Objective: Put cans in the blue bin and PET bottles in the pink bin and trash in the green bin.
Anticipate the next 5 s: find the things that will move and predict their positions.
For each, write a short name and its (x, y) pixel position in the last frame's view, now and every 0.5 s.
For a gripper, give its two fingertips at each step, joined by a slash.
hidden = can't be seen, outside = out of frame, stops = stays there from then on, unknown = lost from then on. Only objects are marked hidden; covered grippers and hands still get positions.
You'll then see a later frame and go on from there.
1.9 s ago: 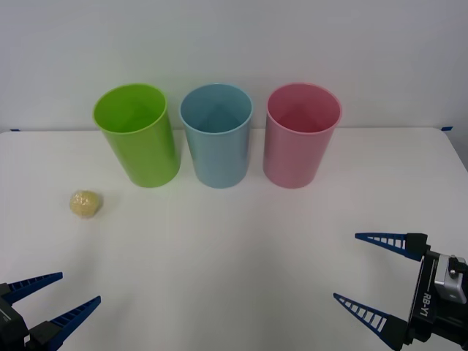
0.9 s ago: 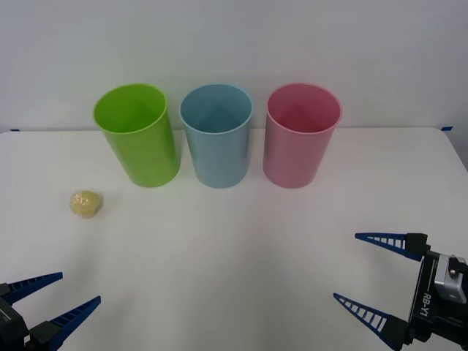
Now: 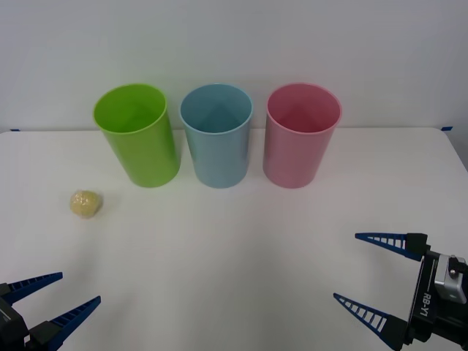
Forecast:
robot's left gripper: (96, 301)/(62, 277) (110, 298)/(75, 270) (109, 271)/(69, 257) (80, 257)/(35, 252) (75, 231)/(31, 227) (82, 210)/(40, 207) (87, 205)/(47, 204) (99, 200)/(60, 200) (98, 203)/(59, 203) (103, 203)/(64, 204) (106, 205)/(67, 206)

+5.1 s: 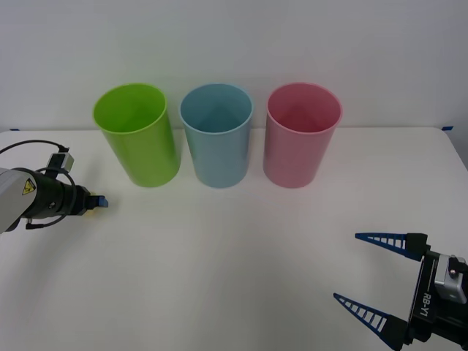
crumpled yellow ball: (86, 204) (86, 204) (86, 204) (84, 203) (80, 203) (69, 212) (57, 226) (63, 206) (56, 156) (67, 130) (78, 104)
robot's left gripper: (106, 206)/(68, 206) (102, 206)/(71, 207) (102, 204)/(75, 204) (93, 203)/(82, 203) (89, 204)/(84, 204) (78, 213)/(73, 212) (71, 233)/(68, 230) (83, 212)/(79, 209) (75, 158)/(71, 156) (81, 100)/(77, 99) (94, 83)/(89, 82)

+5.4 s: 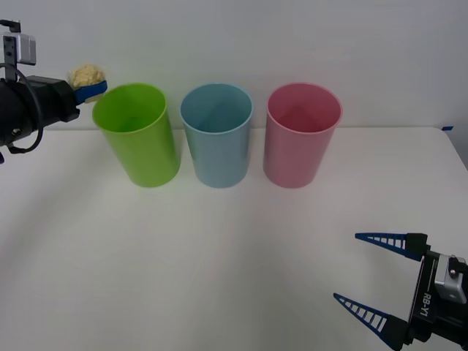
crumpled yellow ball: (87, 83) (96, 87) (103, 90) hidden hidden hidden hidden hidden hidden hidden hidden
robot's left gripper: (101, 82)/(97, 82) (111, 87)/(106, 87) (118, 90)/(113, 89) (130, 92)/(102, 86) (133, 90)/(99, 82) (135, 70)/(101, 63) (105, 47)/(78, 40) (67, 105)/(46, 86) (64, 188)/(42, 165) (108, 241)/(84, 216) (133, 265)/(106, 243)

